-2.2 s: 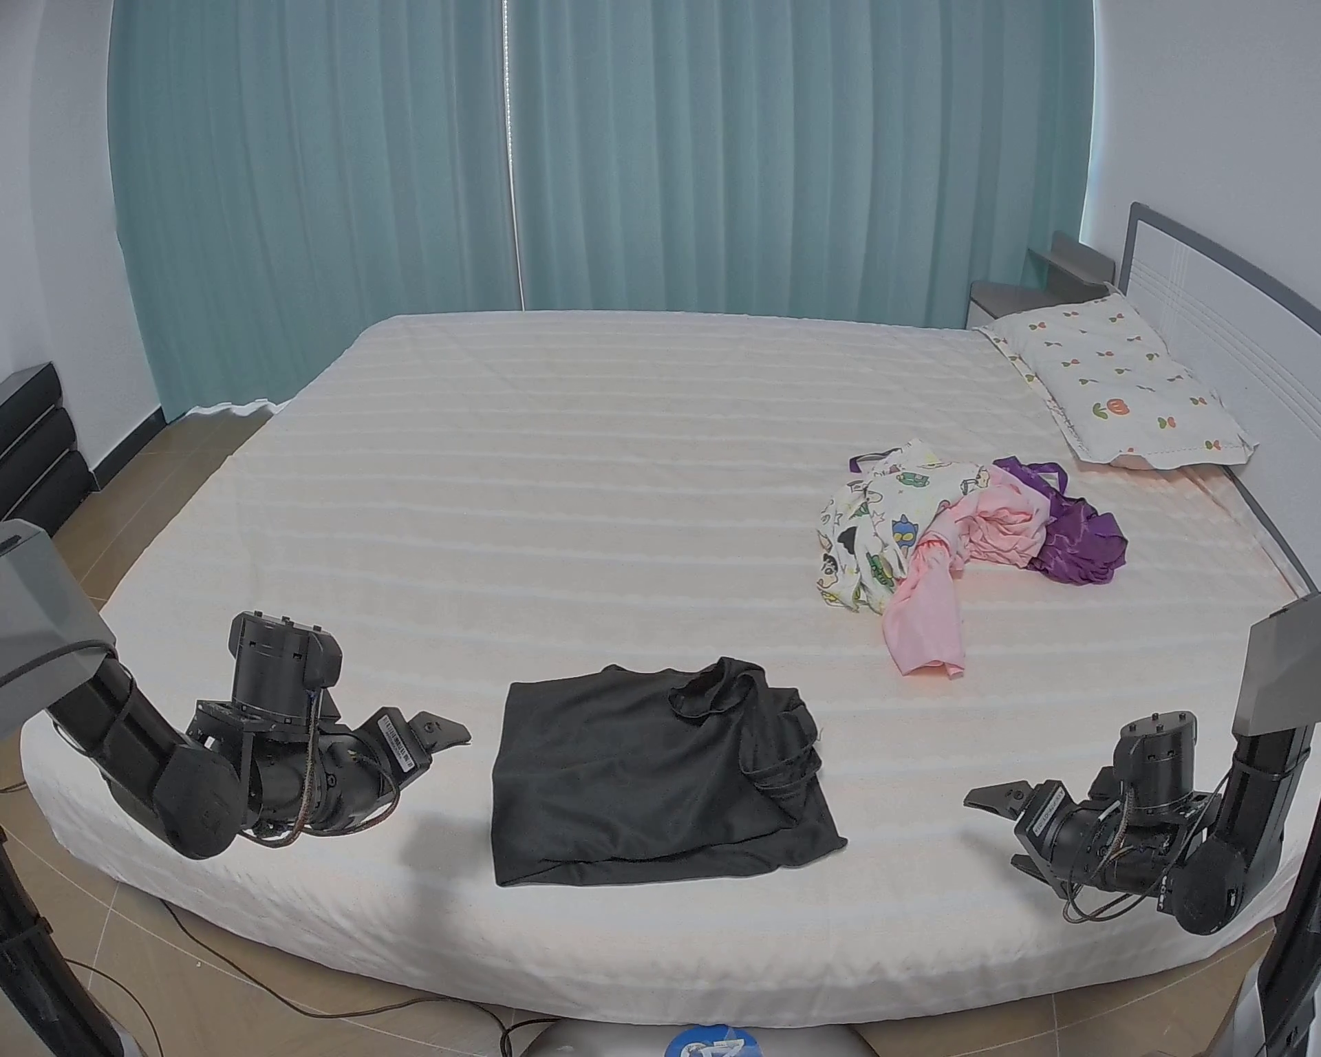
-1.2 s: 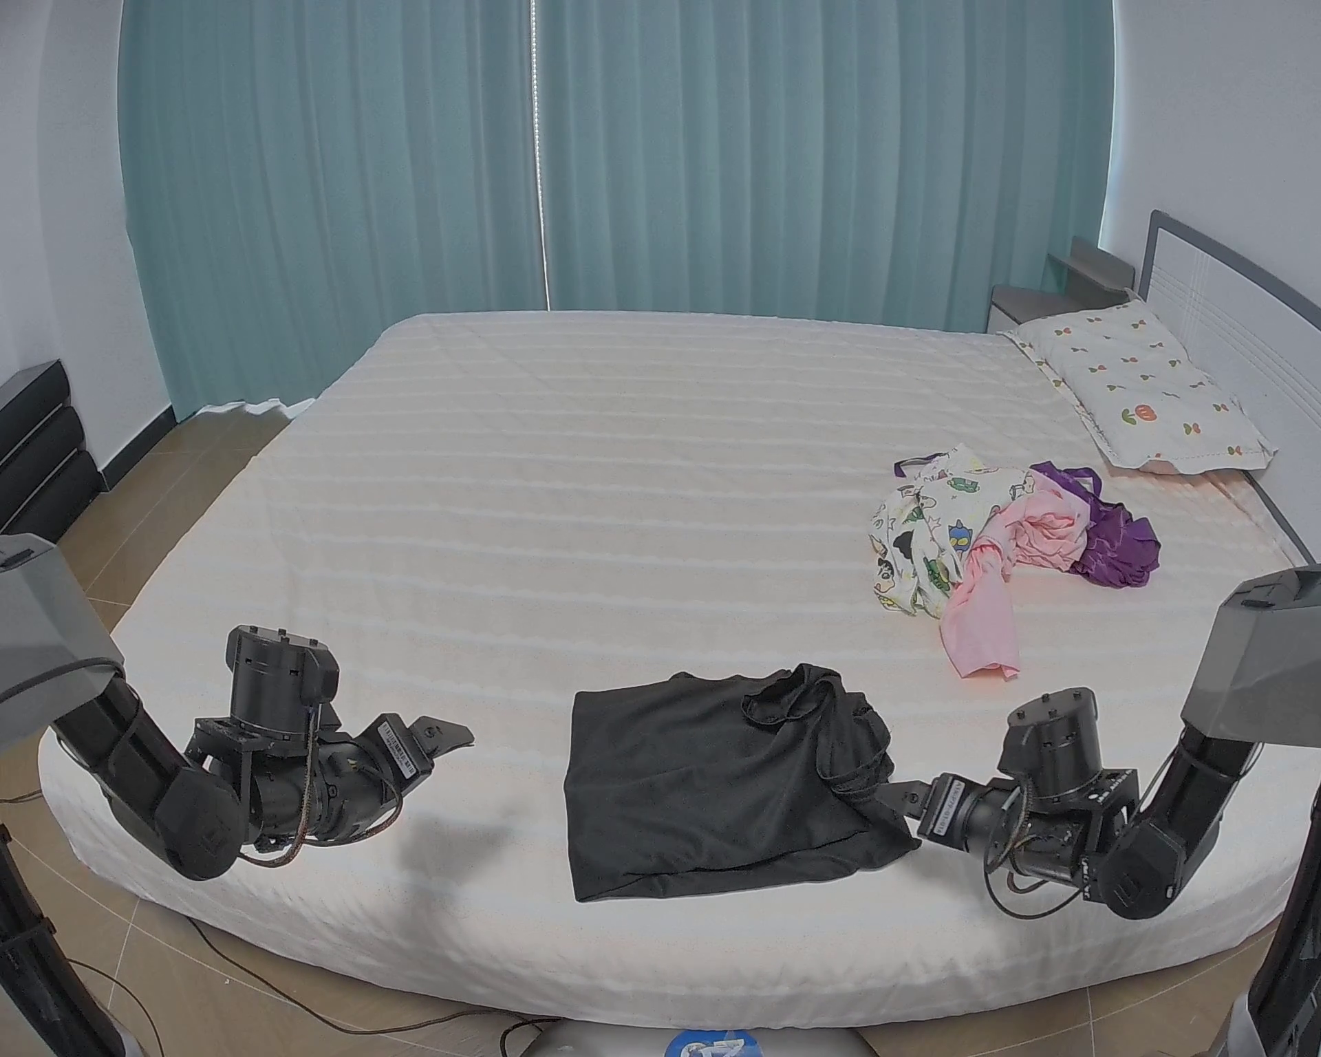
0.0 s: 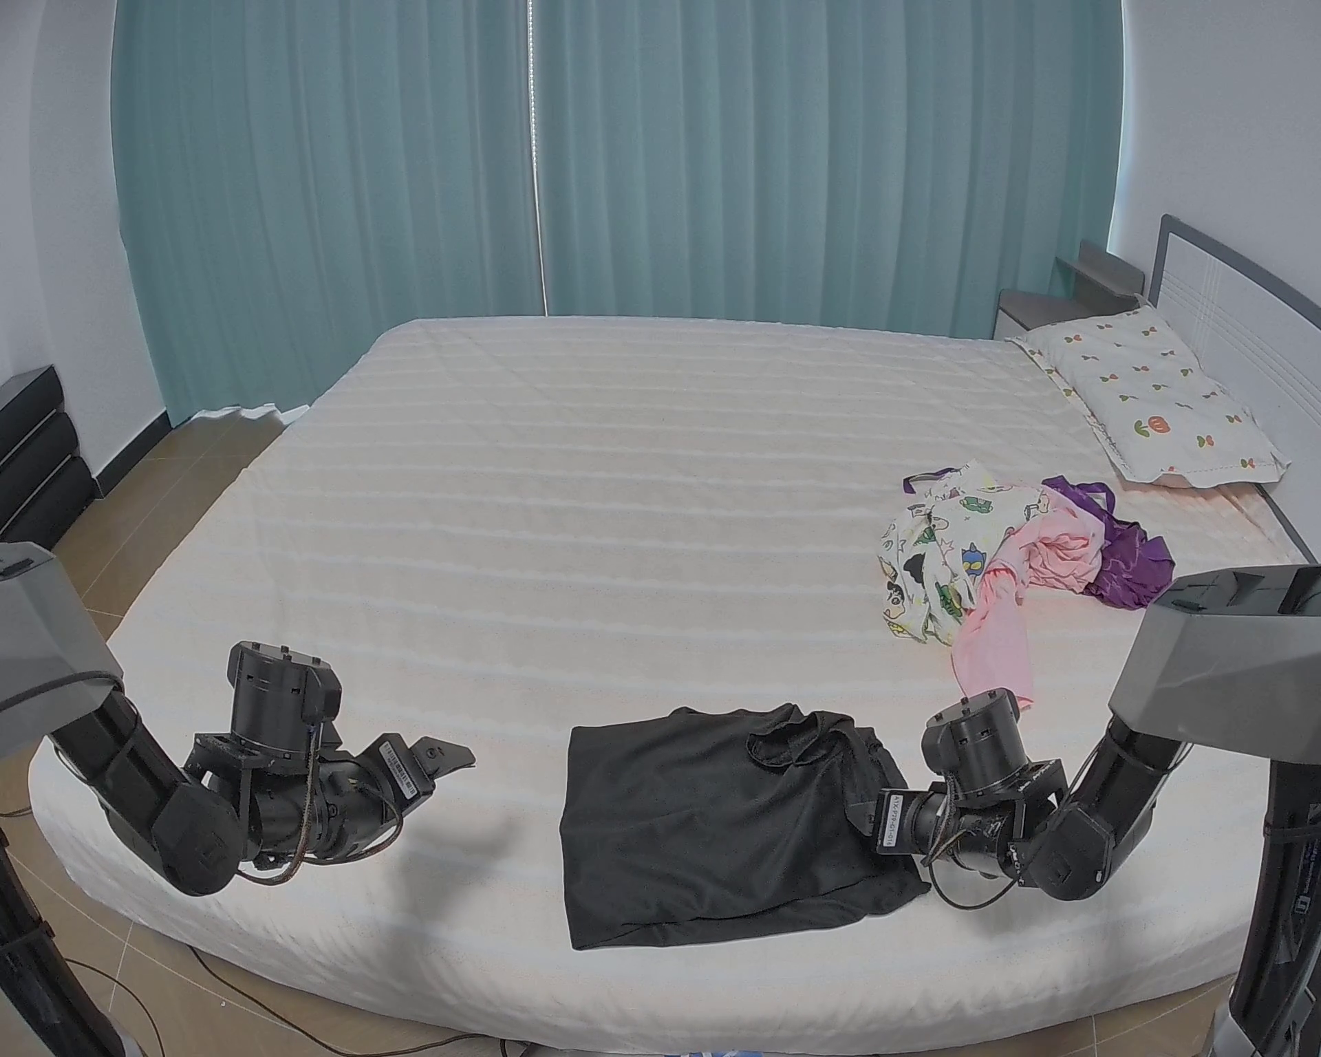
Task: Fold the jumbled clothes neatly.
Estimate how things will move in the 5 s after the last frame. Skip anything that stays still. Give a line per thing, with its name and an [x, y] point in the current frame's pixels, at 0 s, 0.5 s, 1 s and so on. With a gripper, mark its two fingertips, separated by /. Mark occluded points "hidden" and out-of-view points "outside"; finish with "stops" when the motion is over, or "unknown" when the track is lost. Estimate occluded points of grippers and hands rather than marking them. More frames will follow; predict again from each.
black garment: [735, 828] [740, 826] [745, 824] [747, 824] [747, 824] [748, 822] [750, 819] [752, 818] stops
robot's right gripper: [861, 805]/[924, 808] [939, 819]/[944, 820] [924, 824]/[986, 831] [846, 766]/[934, 776] [786, 774]/[876, 774] [819, 741]/[904, 749] [865, 689]/[940, 715] [896, 662]/[964, 702] [845, 684]/[919, 712] [884, 688]/[891, 691] [898, 680]/[922, 693]

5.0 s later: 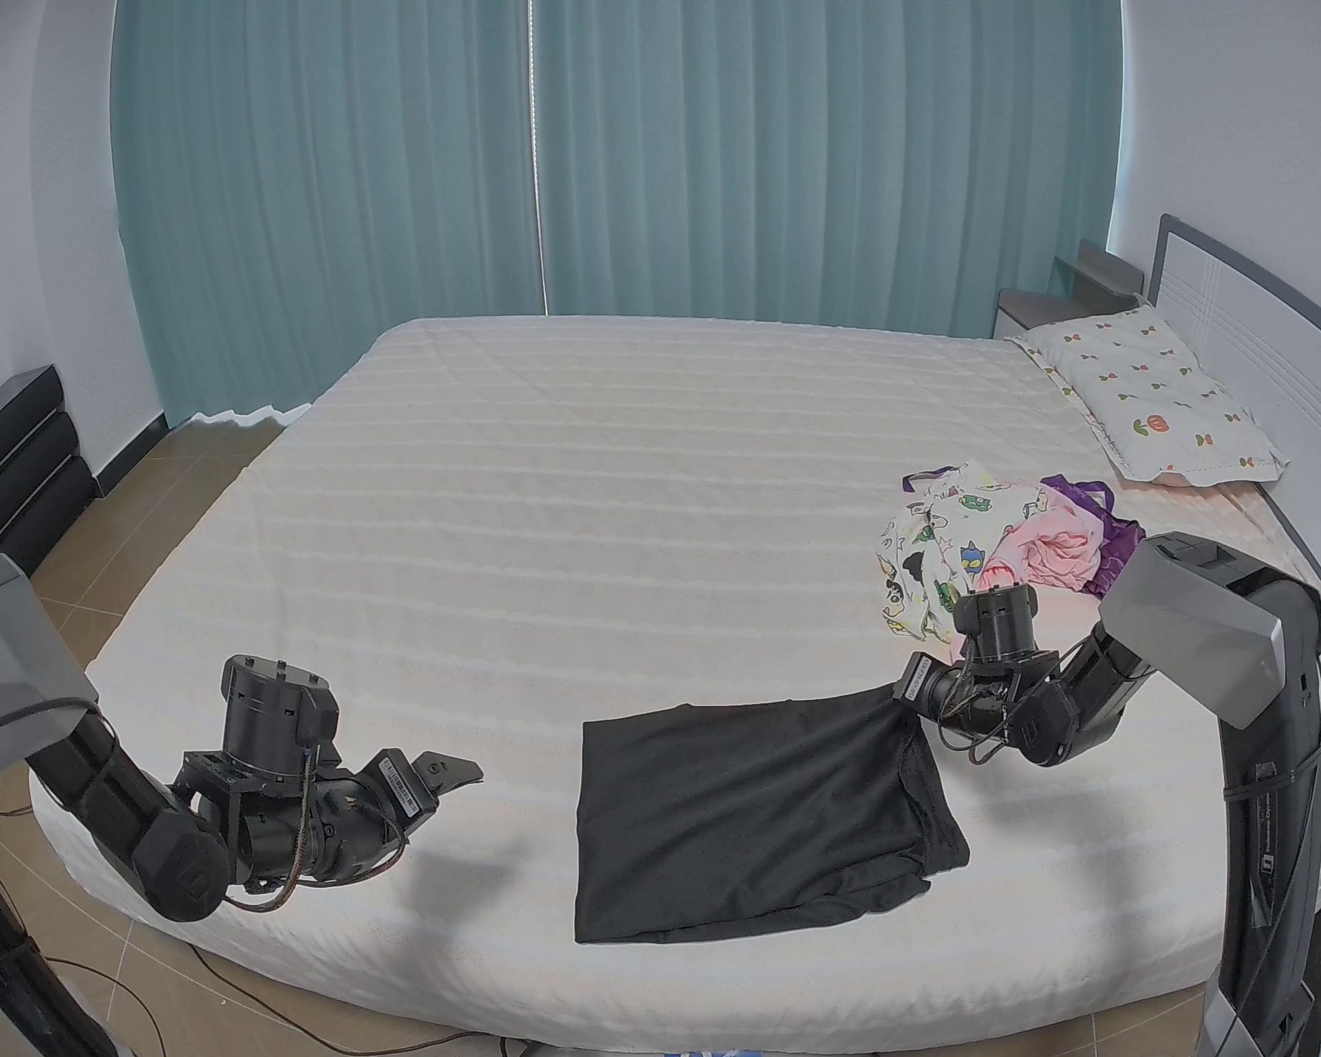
robot's left gripper: [406, 835]/[479, 773] [407, 836]/[479, 774] [421, 845]/[496, 783] [421, 846]/[496, 784] [422, 847]/[497, 785] [426, 848]/[501, 787] [427, 848]/[503, 787] [421, 850]/[497, 789] [431, 834]/[509, 774] [453, 802]/[539, 759] [449, 828]/[535, 784]
robot's right gripper: [898, 680]/[922, 693] [897, 720]/[967, 753] [898, 824]/[970, 838] [941, 868]/[945, 868] [957, 875]/[961, 875] [966, 883]/[975, 884] [921, 837]/[994, 854] [937, 781]/[998, 825] [951, 767]/[1002, 824] [950, 779]/[1002, 834] [908, 749]/[972, 783]

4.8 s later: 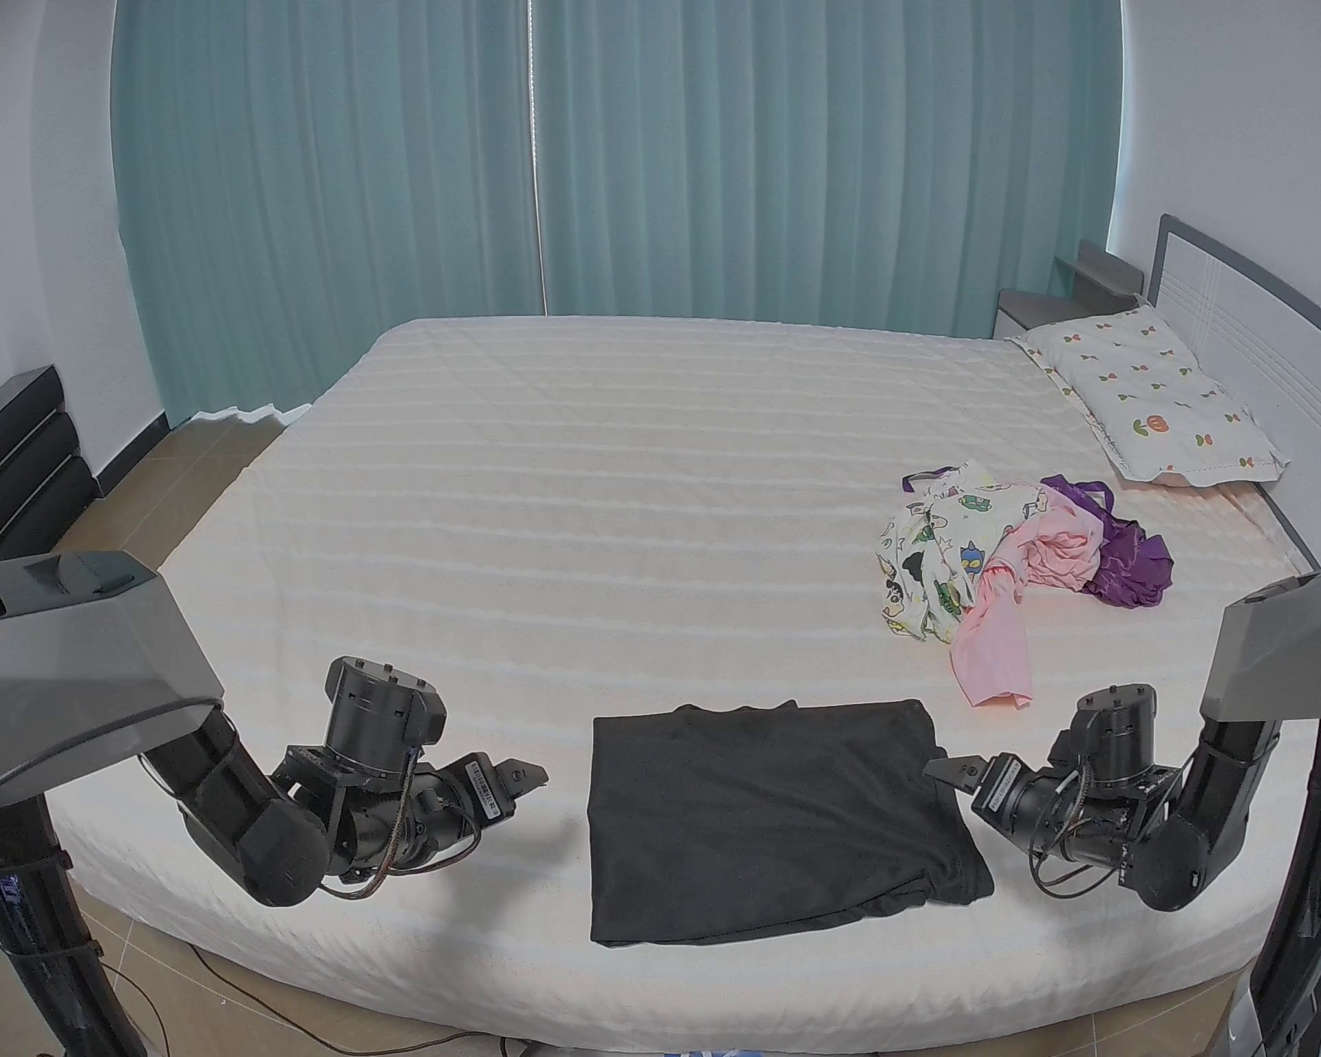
black garment: [774, 822] [774, 822] [774, 822] [774, 823] [773, 825] [775, 830] [783, 842] [790, 855] [789, 842] [786, 829] [783, 815]
robot's left gripper: [455, 819]/[542, 777] [458, 838]/[545, 790] [461, 843]/[548, 795] [460, 846]/[546, 797] [459, 844]/[546, 795] [454, 839]/[540, 786] [467, 844]/[555, 793] [471, 843]/[559, 792] [470, 849]/[558, 798] stops
robot's right gripper: [928, 761]/[986, 807] [889, 747]/[956, 771] [860, 764]/[921, 784] [823, 786]/[886, 800] [845, 803]/[852, 805] [863, 803]/[870, 806] [889, 802]/[896, 805] [892, 811]/[899, 814] [883, 818]/[891, 820] [889, 808]/[896, 811] [901, 795]/[908, 799]

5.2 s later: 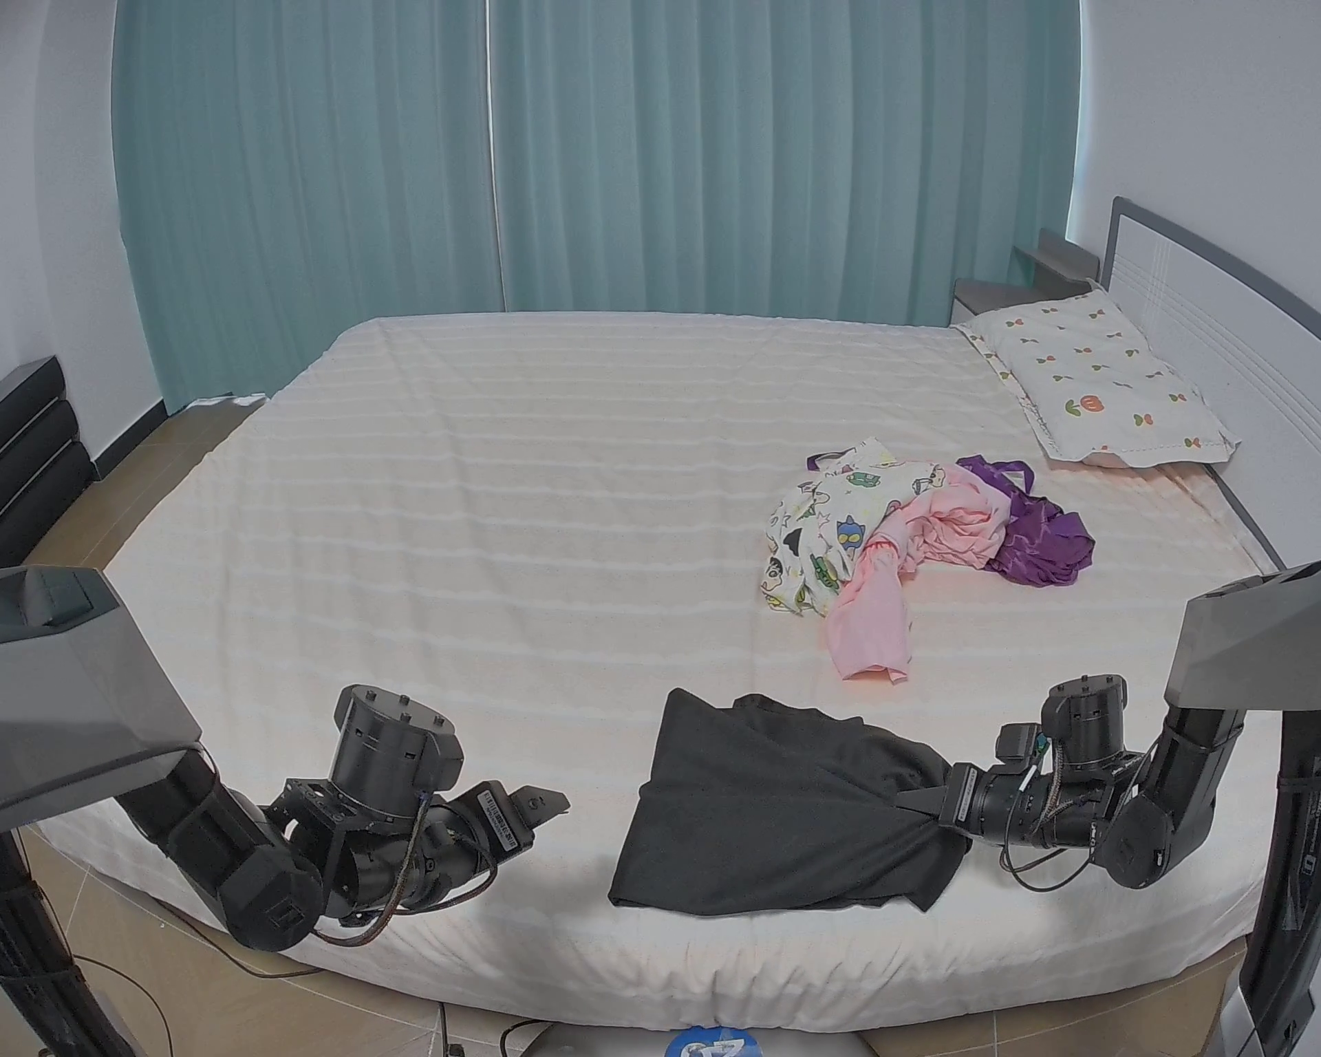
black garment: [782, 809] [790, 824] [799, 824] [799, 824] [801, 853] [801, 854] [799, 834] [789, 806] [755, 810] [708, 820] [708, 824]
robot's left gripper: [475, 853]/[564, 804] [477, 848]/[566, 798] [486, 824]/[573, 771] [495, 823]/[580, 768] [535, 785]/[617, 728] [562, 817]/[648, 765] [550, 838]/[637, 789] [556, 833]/[643, 782] [559, 806]/[645, 752] [524, 742]/[605, 694] [543, 738]/[623, 693]
robot's right gripper: [904, 792]/[911, 795] [894, 792]/[914, 801] [926, 755]/[981, 788] [926, 740]/[978, 784] [919, 742]/[970, 790] [913, 746]/[965, 794] [913, 748]/[966, 796] [913, 744]/[966, 792] [914, 739]/[966, 788] [909, 742]/[962, 791] [901, 744]/[956, 792]

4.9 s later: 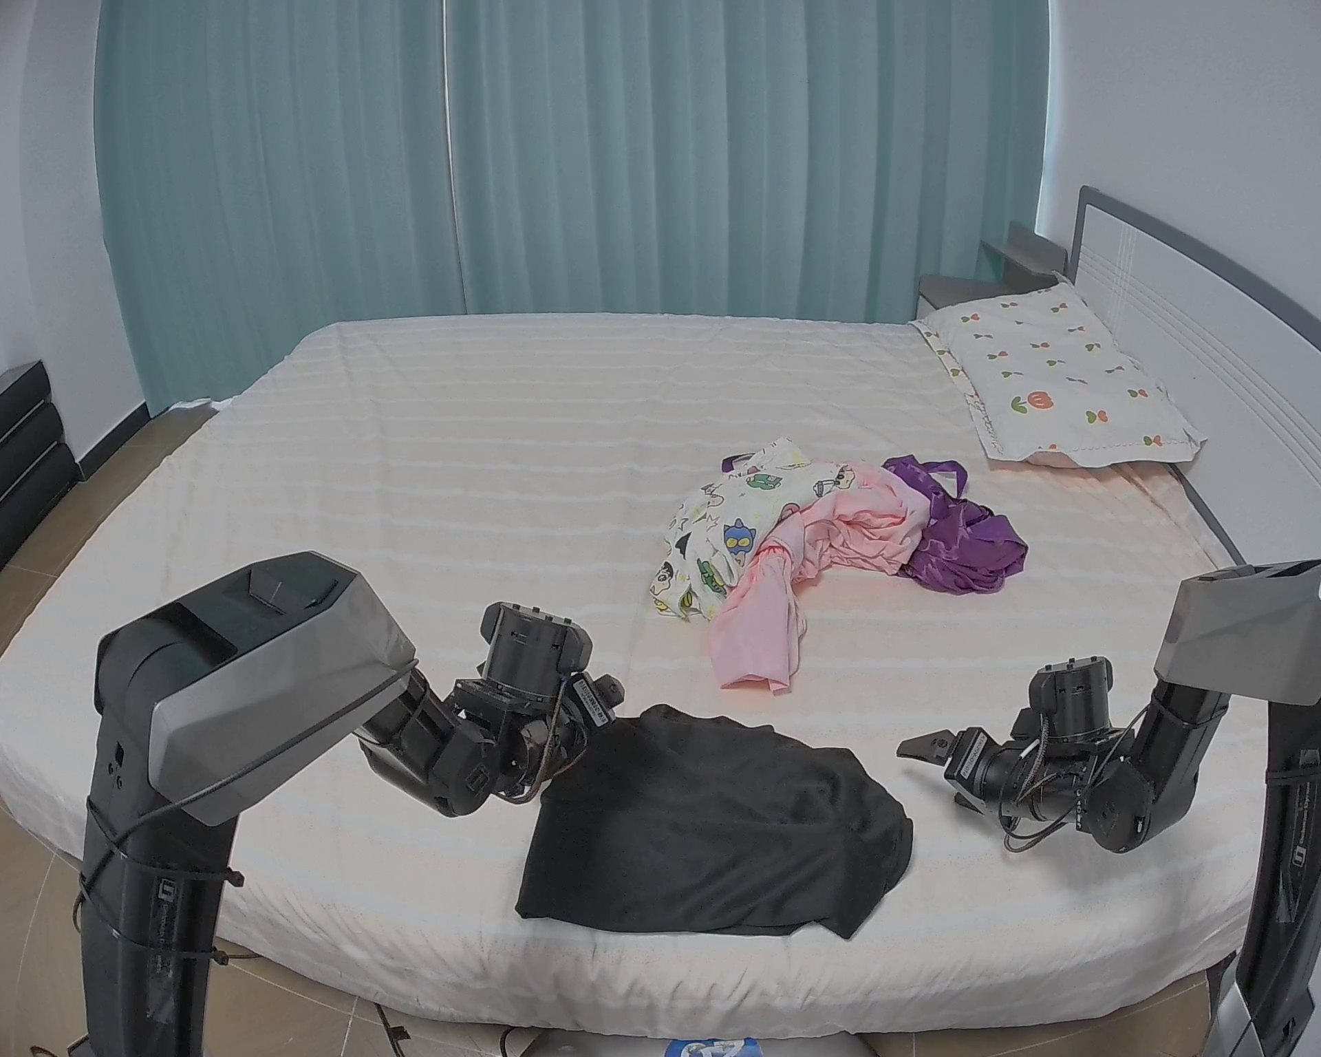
robot's left gripper: [538, 735]/[617, 689] [570, 728]/[581, 721] [537, 723]/[542, 720] [534, 725]/[539, 722] [533, 730]/[538, 726] [527, 726]/[532, 722] [524, 725]/[537, 715] [478, 743]/[548, 684] [464, 774]/[531, 701] stops
robot's right gripper: [903, 745]/[957, 793] [880, 745]/[936, 793] [823, 736]/[884, 782] [804, 723]/[845, 758] [840, 716]/[843, 719] [869, 689]/[872, 693] [860, 687]/[875, 704] [878, 701]/[935, 749] [853, 805]/[922, 825] [856, 848]/[881, 852] [875, 857]/[882, 858]

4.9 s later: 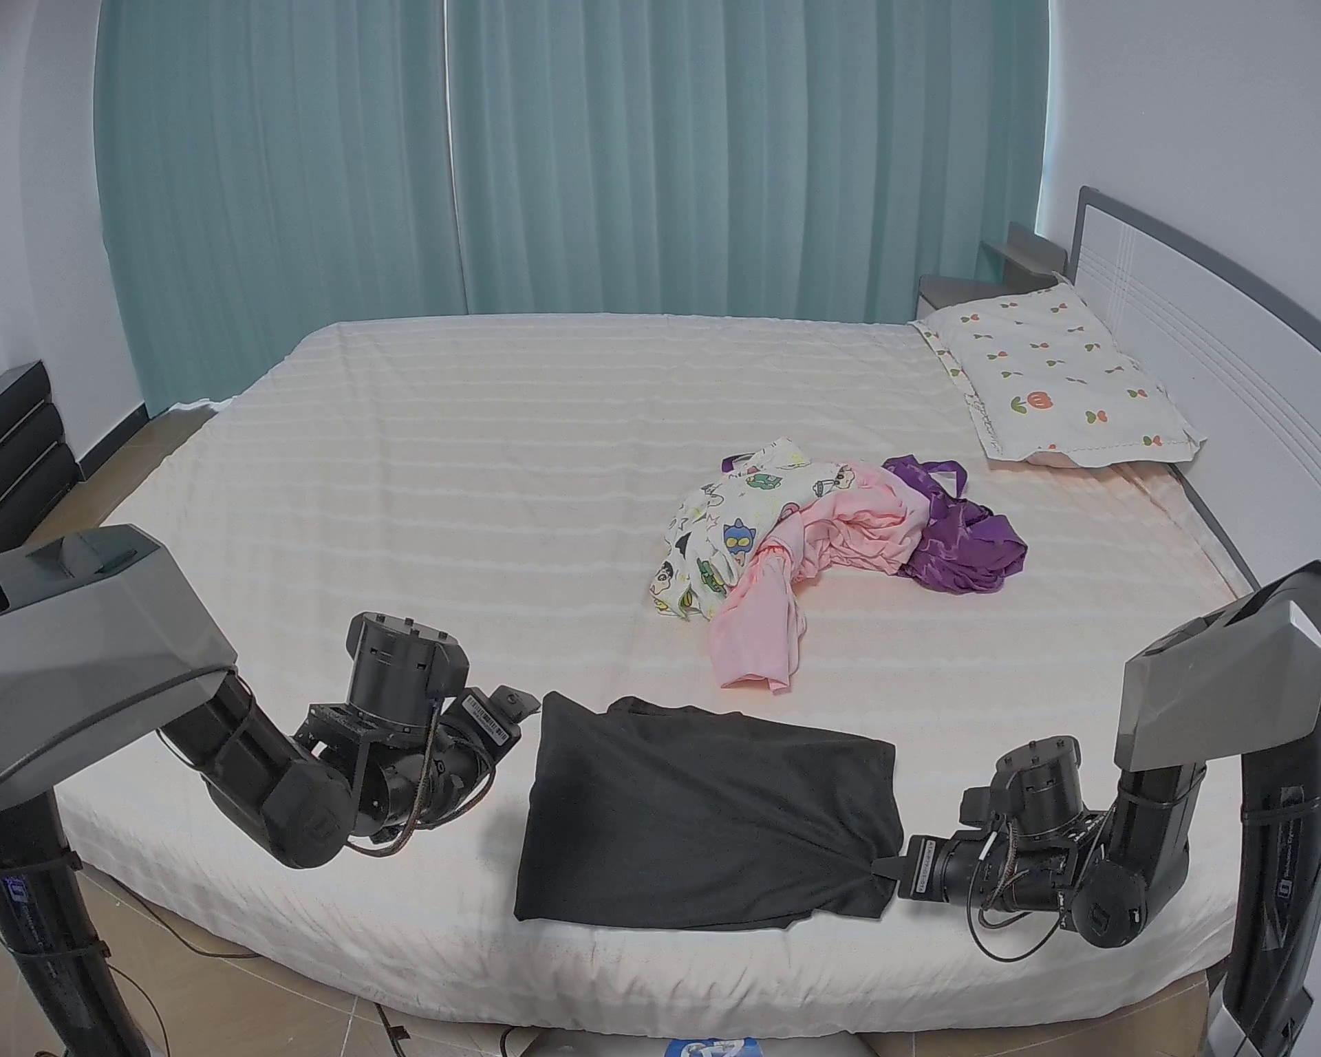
robot's left gripper: [468, 780]/[536, 707] [491, 767]/[566, 705] [527, 740]/[604, 691] [531, 708]/[536, 705] [497, 715]/[543, 678] [439, 691]/[504, 624] [297, 625]/[364, 535] [67, 662]/[122, 592] outside/[32, 801] [19, 867]/[90, 877] [67, 882]/[163, 937]
robot's right gripper: [878, 860]/[882, 861] [851, 820]/[921, 836] [863, 804]/[931, 825] [862, 797]/[929, 819] [862, 779]/[927, 806] [926, 720]/[985, 756] [1074, 673]/[1123, 710] [1201, 775]/[1238, 773] [1225, 905]/[1288, 846] [1235, 899]/[1305, 844] [1242, 889]/[1312, 842]

